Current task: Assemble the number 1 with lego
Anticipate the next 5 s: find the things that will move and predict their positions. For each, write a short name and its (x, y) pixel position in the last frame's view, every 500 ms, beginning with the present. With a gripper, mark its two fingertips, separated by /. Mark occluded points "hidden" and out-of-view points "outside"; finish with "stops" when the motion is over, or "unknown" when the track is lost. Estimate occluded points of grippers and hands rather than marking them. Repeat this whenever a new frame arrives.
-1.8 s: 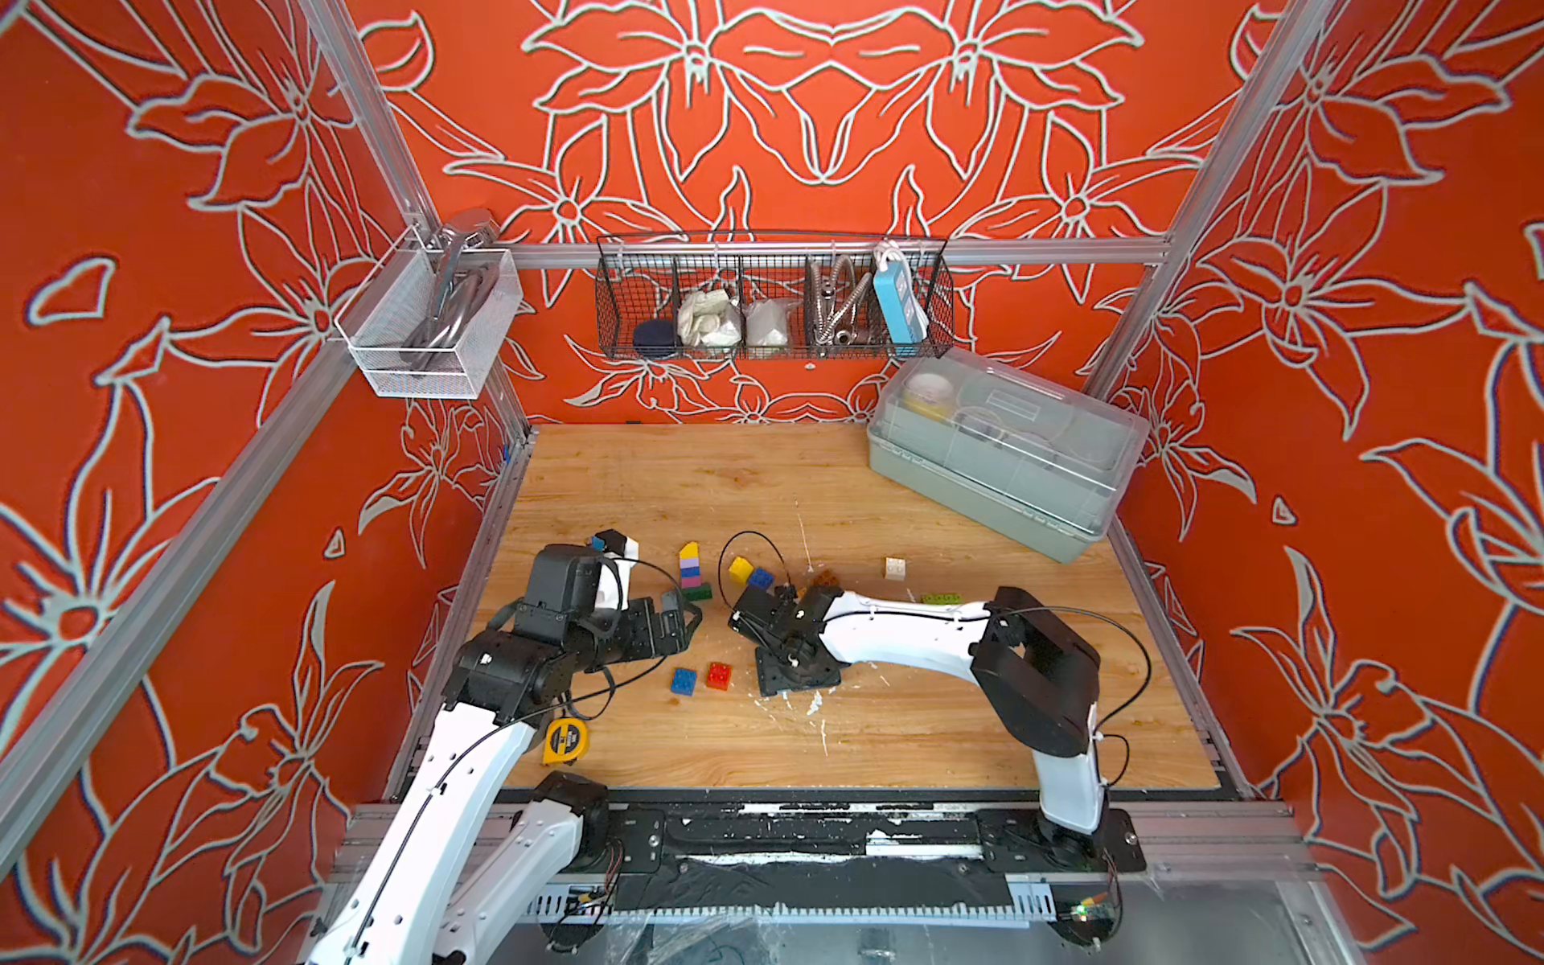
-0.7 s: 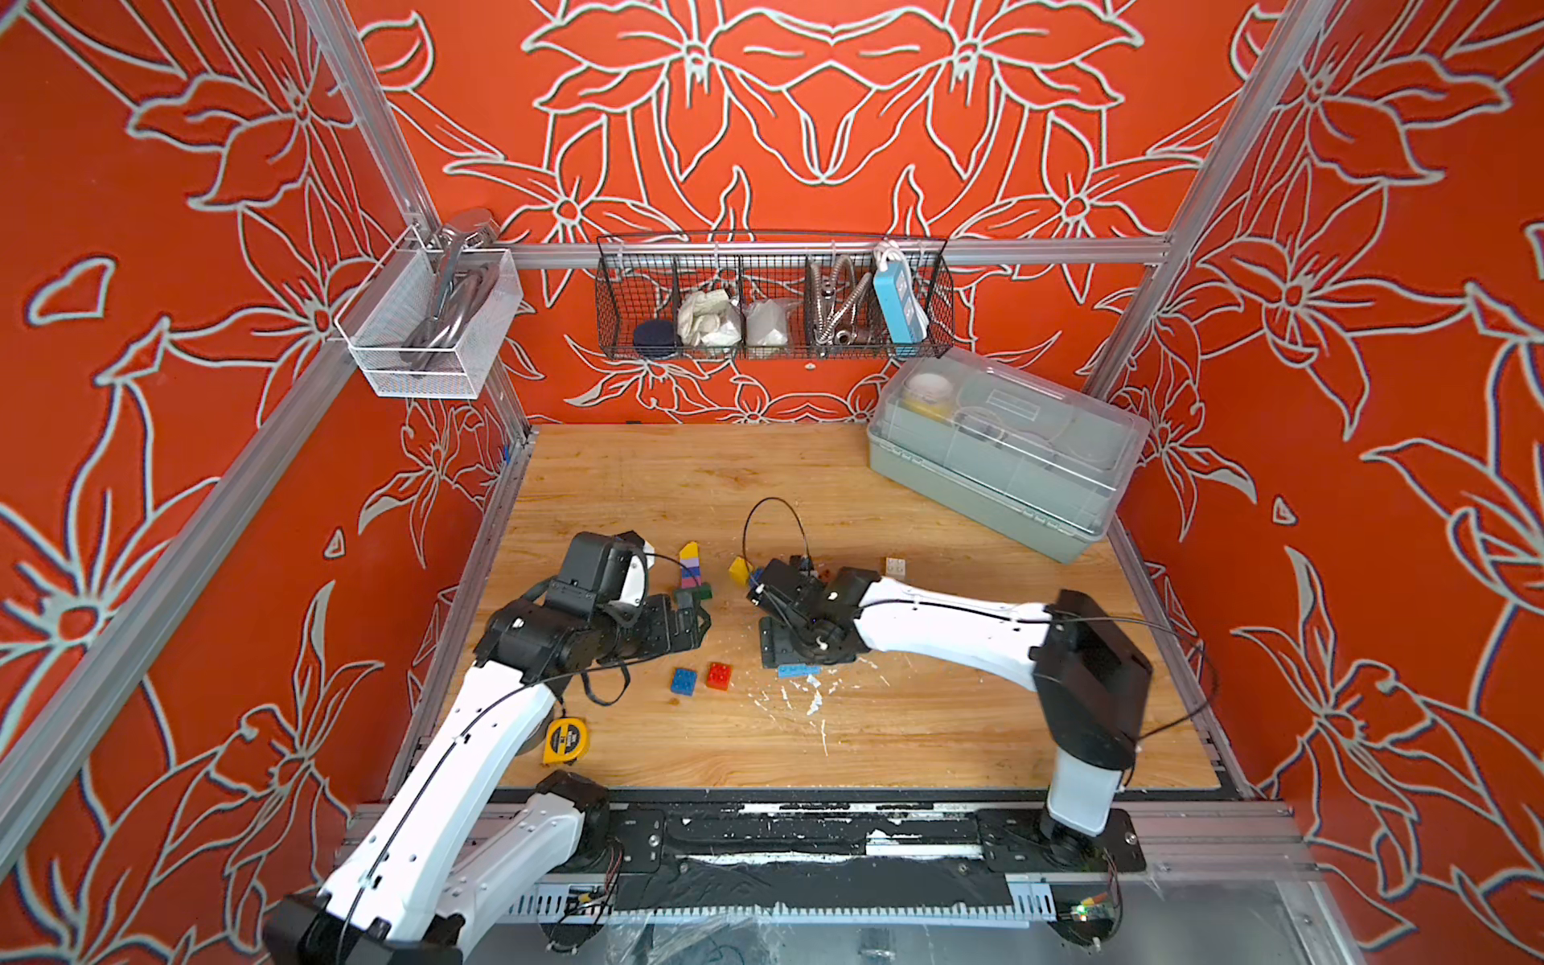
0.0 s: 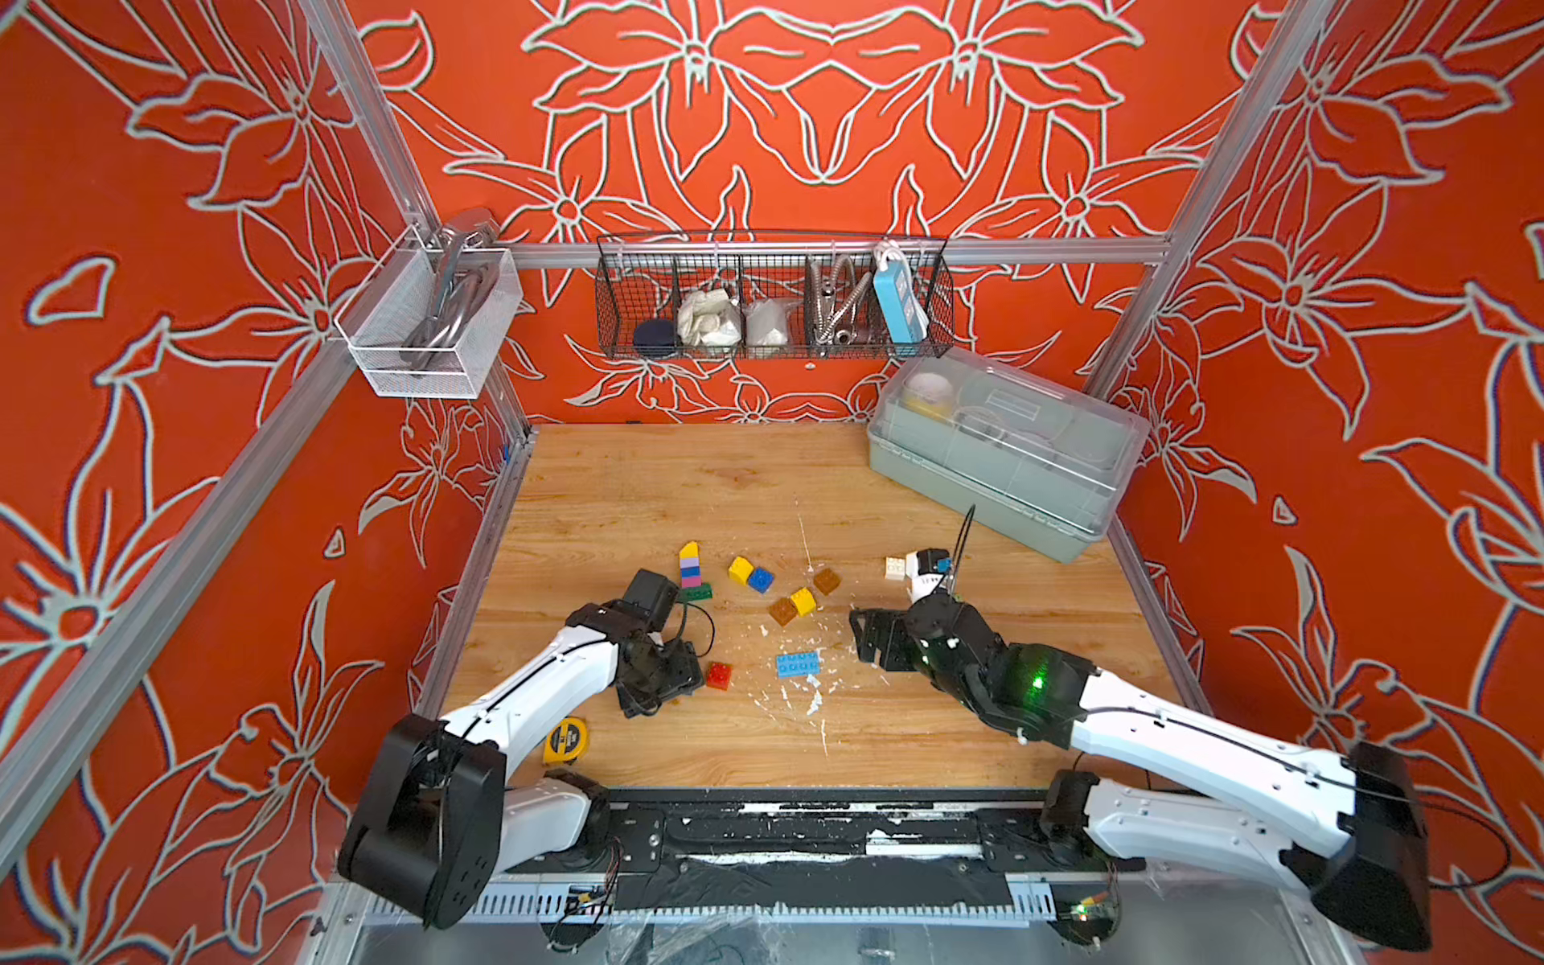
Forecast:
small blue lego brick: hidden hidden hidden hidden hidden (666, 649) (664, 650) (661, 651) (661, 651) (661, 651) (704, 661)
robot's left gripper: (657, 702)/(701, 682) (668, 682)/(698, 670) (664, 686)/(696, 674) (667, 676)/(685, 670) (660, 655)/(674, 645) (636, 682)/(679, 631) (639, 666)/(678, 638) (644, 659)/(678, 642) (647, 660)/(679, 645) (654, 655)/(673, 647) (702, 669)/(714, 651)

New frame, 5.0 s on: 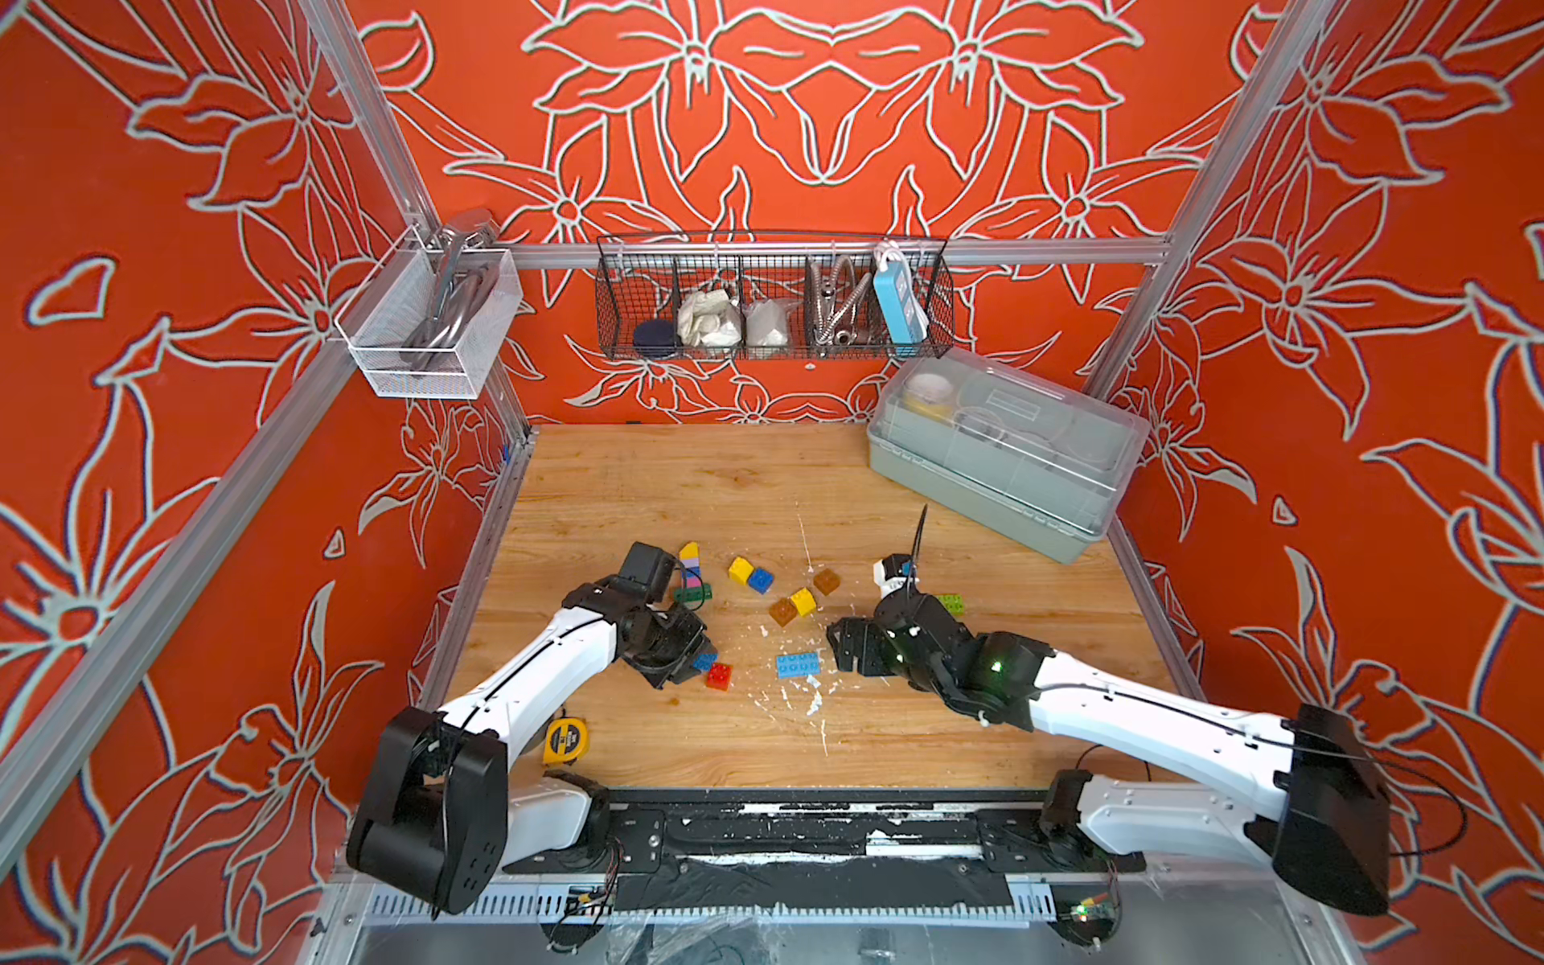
small blue lego brick: (704, 661) (748, 692) (763, 698) (774, 700) (774, 700) (774, 700) (774, 700) hidden (738, 704) stops
red lego brick: (719, 675) hidden hidden hidden (719, 675) (716, 676) (708, 677) hidden hidden (748, 659) (771, 656)
robot's left gripper: (702, 669)/(714, 651) (749, 704)/(759, 685) (755, 719)/(773, 688) (737, 708)/(766, 668) (683, 686)/(718, 655) (696, 693)/(733, 679) (704, 679)/(723, 673) (687, 671)/(708, 666) (671, 664)/(692, 659) (695, 658)/(716, 653) (775, 650)/(795, 647)
robot's right gripper: (828, 630)/(881, 629) (828, 630)/(881, 630) (828, 630)/(881, 630) (828, 631)/(881, 630) (808, 647)/(855, 644) (808, 652)/(855, 649) (803, 657)/(850, 655) (776, 699)/(818, 698) (717, 692)/(757, 695) (794, 642)/(841, 646) (897, 636)/(944, 651)

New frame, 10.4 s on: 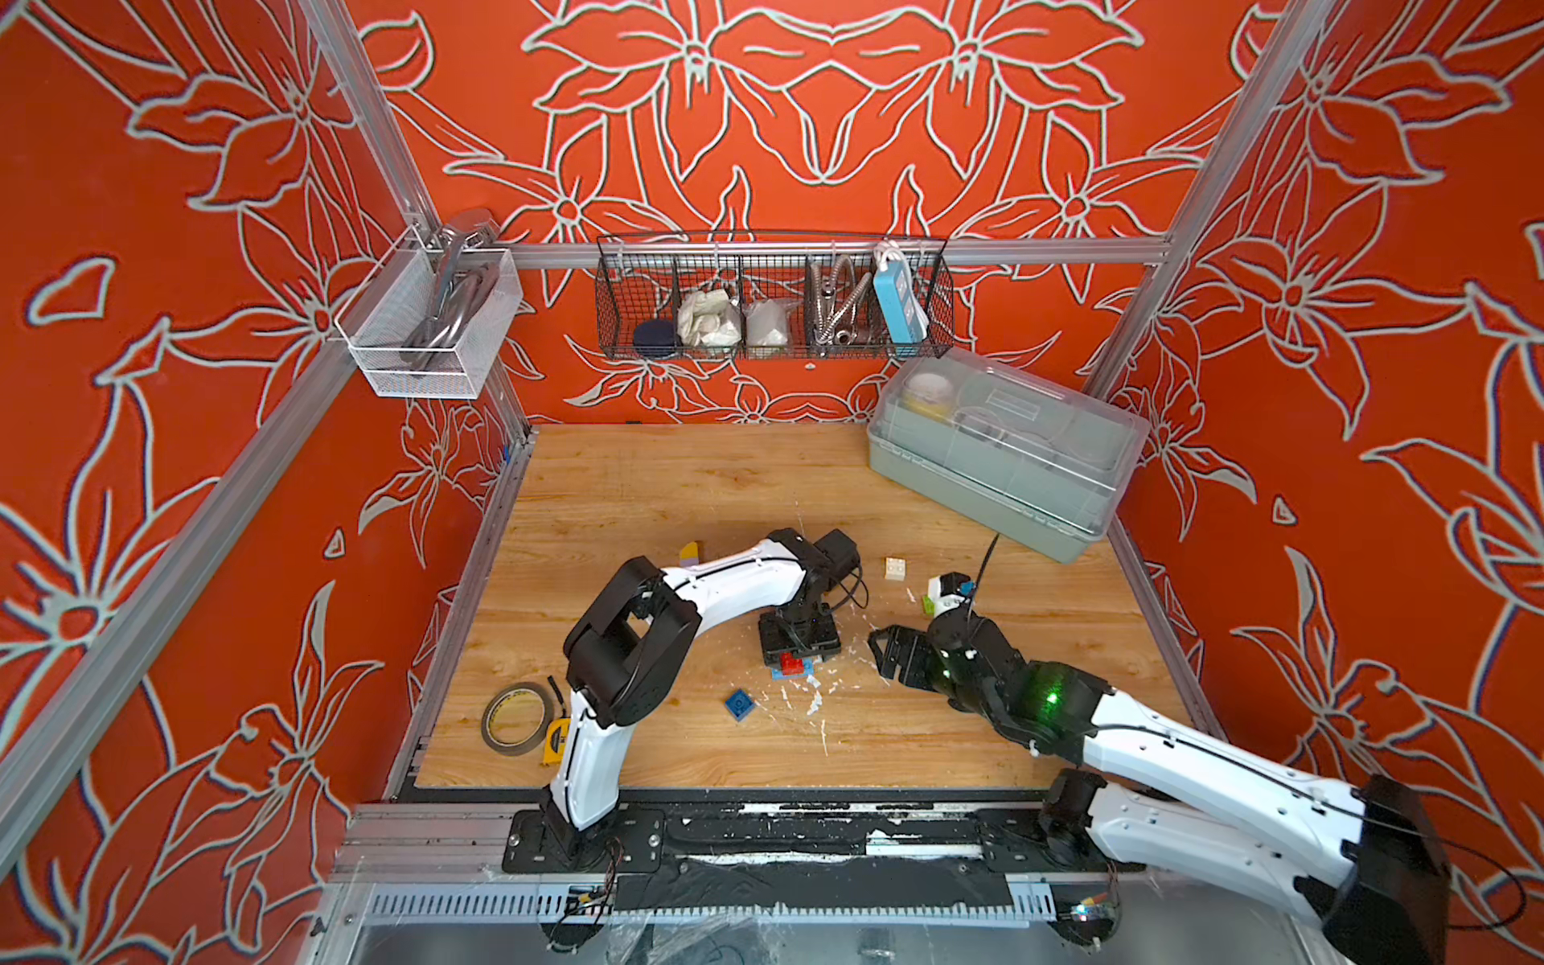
robot's left gripper: (780, 665)/(823, 657) (773, 649)/(814, 643) (784, 647)/(823, 642) (784, 656)/(823, 651) (784, 661)/(818, 653) (784, 660)/(817, 649) (768, 645)/(811, 632) (682, 734)/(725, 711) (712, 719)/(749, 689) (718, 721)/(754, 693) (731, 713)/(754, 697)

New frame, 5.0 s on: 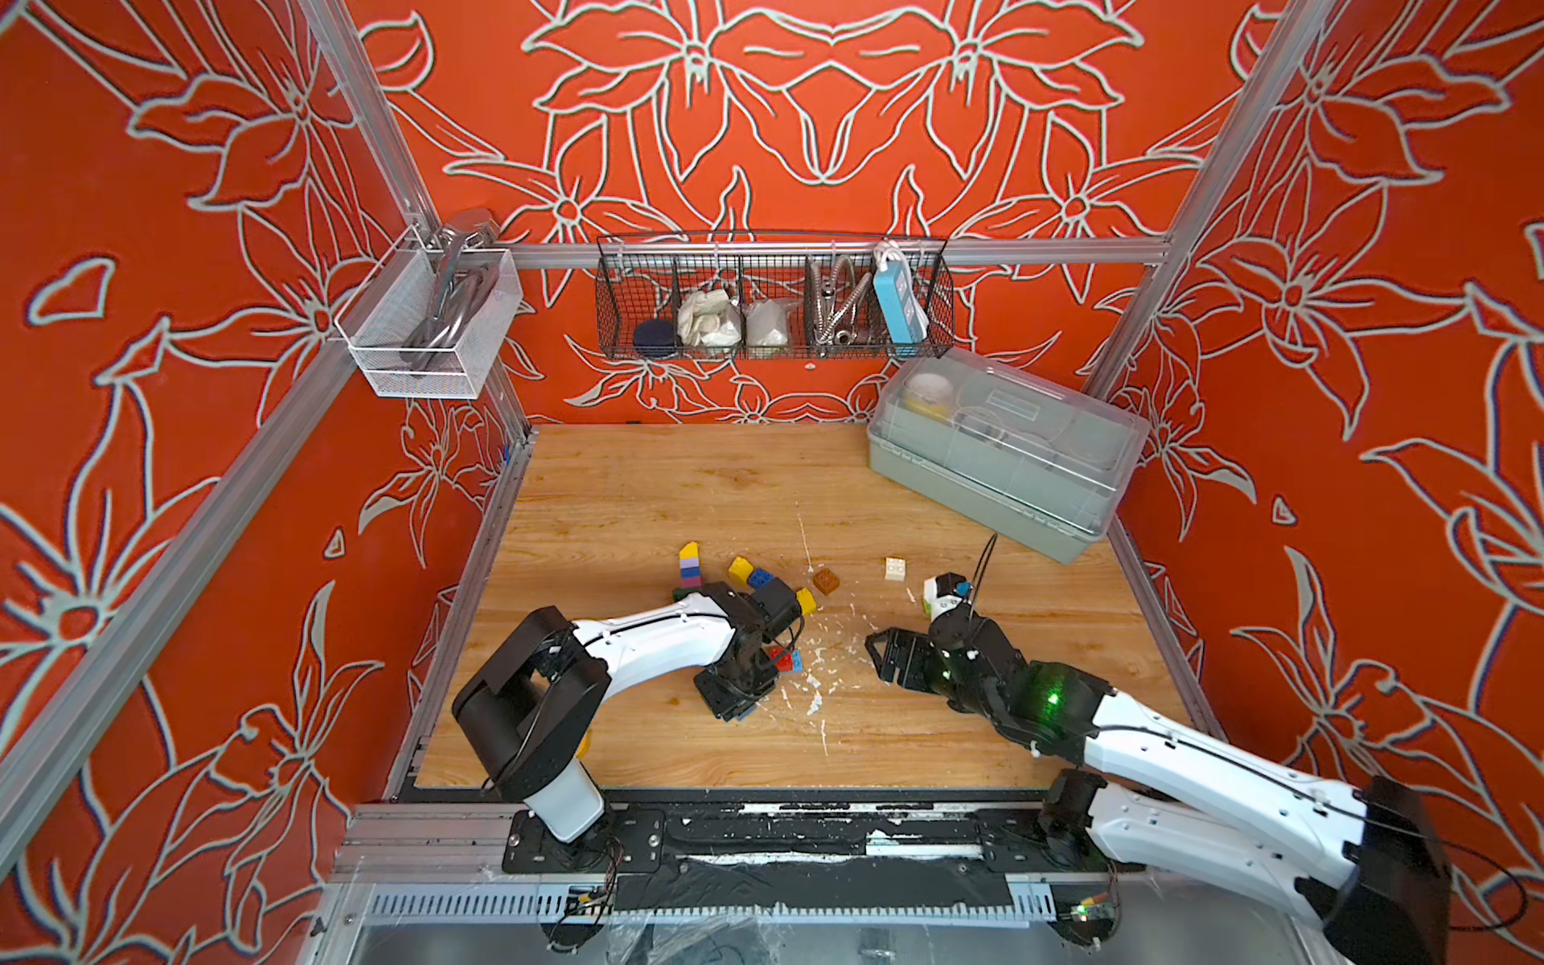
small blue lego brick: (738, 704) hidden (750, 647) (762, 644) (773, 675) (785, 678) (792, 673) (793, 668) (795, 656) (811, 625) hidden
robot's left gripper: (731, 713)/(754, 697) (752, 697)/(768, 681) (754, 649)/(757, 629) (765, 646)/(766, 627) (777, 677)/(780, 662) (789, 682)/(792, 668) (797, 676)/(800, 661) (799, 674)/(802, 659) (792, 689)/(805, 644) (712, 645)/(747, 603) (681, 657)/(727, 626)
robot's right gripper: (868, 640)/(913, 649) (850, 645)/(888, 648) (773, 694)/(793, 657) (799, 702)/(801, 645) (802, 701)/(796, 646) (794, 701)/(786, 650) (790, 693)/(783, 652) (787, 683)/(784, 658) (784, 677)/(783, 654) (807, 626)/(820, 612) (847, 674)/(868, 668)

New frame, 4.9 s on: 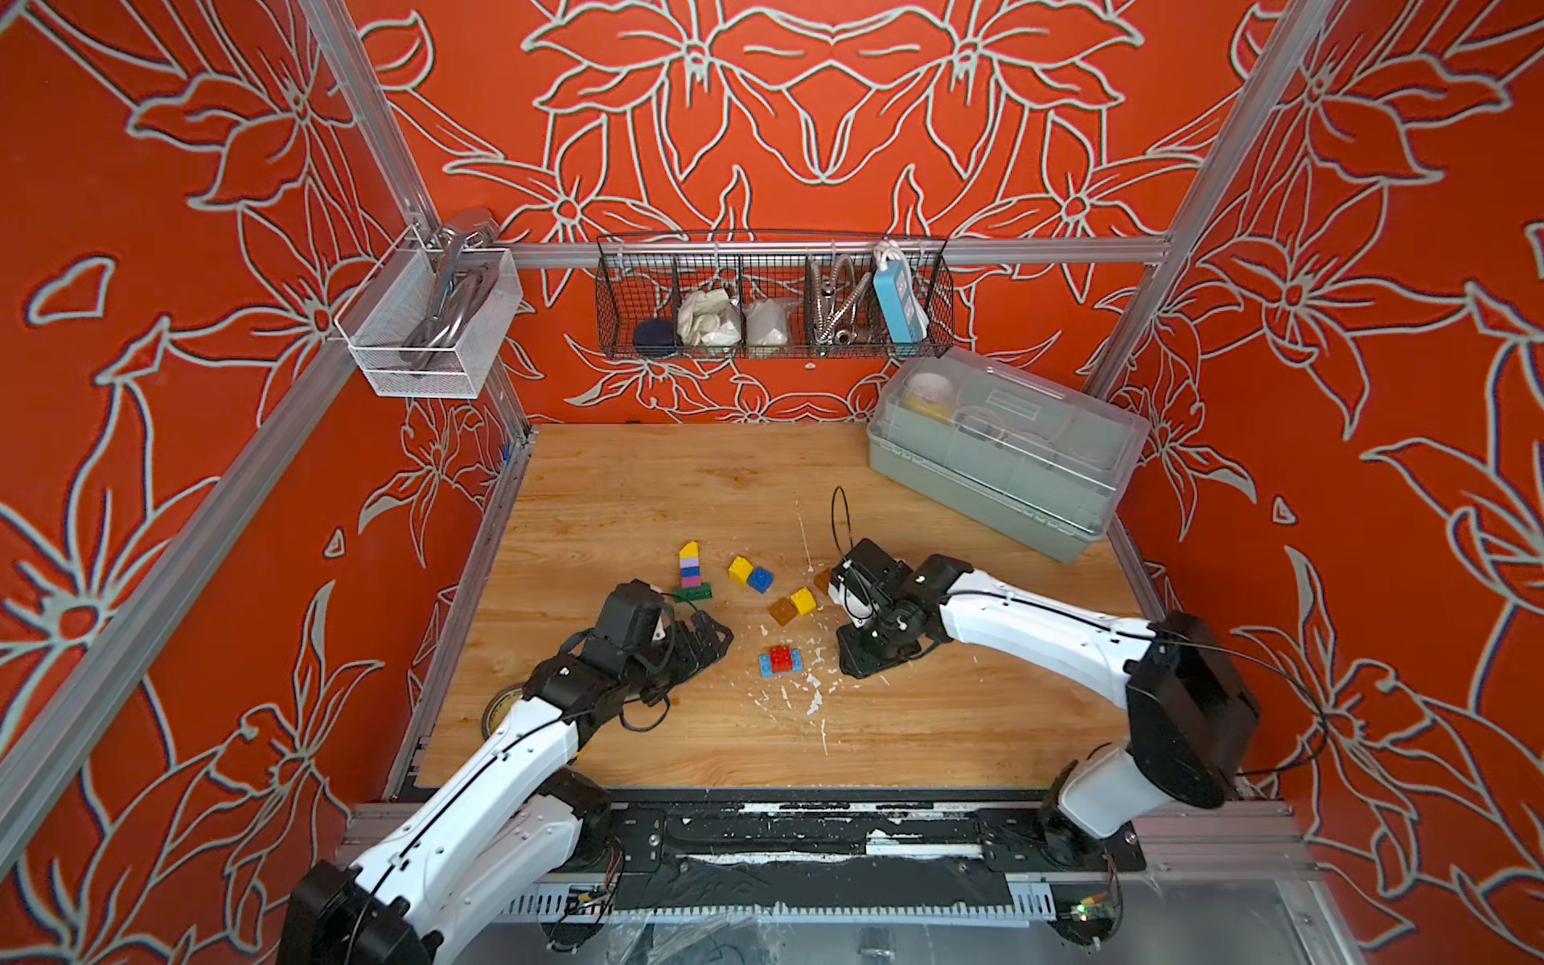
robot's left gripper: (684, 668)/(730, 634) (679, 648)/(723, 616) (681, 651)/(723, 617) (681, 649)/(723, 617) (683, 649)/(725, 616) (684, 648)/(725, 615) (684, 648)/(726, 616) (685, 648)/(726, 615) (669, 653)/(707, 619) stops
robot's right gripper: (843, 670)/(863, 662) (842, 679)/(863, 674) (835, 674)/(868, 668) (836, 668)/(863, 661) (837, 674)/(862, 668) (837, 669)/(857, 663) (838, 671)/(861, 664) (840, 669)/(859, 664) (785, 637)/(806, 632) (774, 657)/(795, 651) (775, 662)/(795, 656)

